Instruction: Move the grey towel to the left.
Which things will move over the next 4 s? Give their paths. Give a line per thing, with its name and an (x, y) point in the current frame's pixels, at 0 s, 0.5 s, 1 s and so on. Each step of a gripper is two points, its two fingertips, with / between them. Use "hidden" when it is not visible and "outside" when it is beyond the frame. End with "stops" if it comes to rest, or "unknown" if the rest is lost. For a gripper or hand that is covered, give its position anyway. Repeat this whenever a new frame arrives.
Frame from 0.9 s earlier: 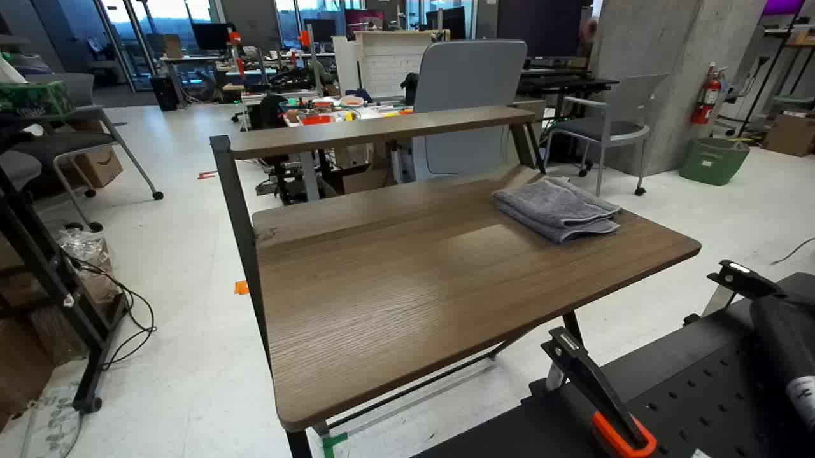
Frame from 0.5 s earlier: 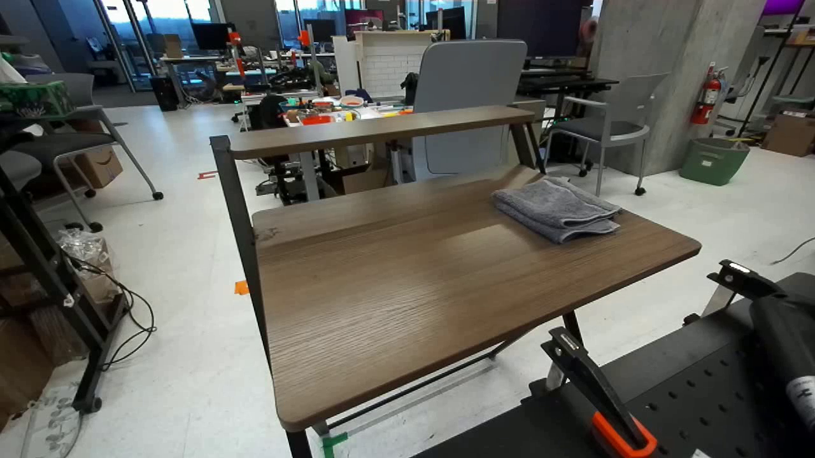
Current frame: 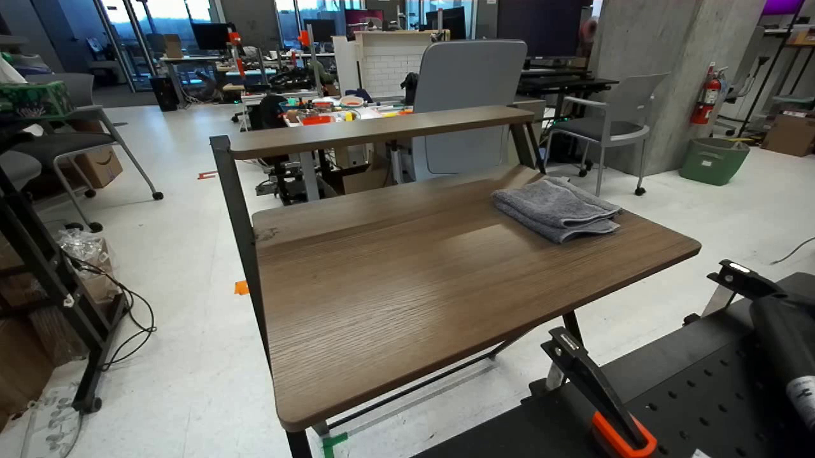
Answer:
grey folded towel: (556, 209) (556, 209) (556, 209) (556, 209) (556, 209) (549, 210) (522, 214) (469, 223) (437, 228)
gripper: outside outside (647, 57)/(583, 65) (630, 133)/(575, 141) (597, 180)/(546, 184) (574, 204)/(526, 207) (540, 210)/(493, 215) (479, 216)/(433, 225) (451, 208)/(403, 220)

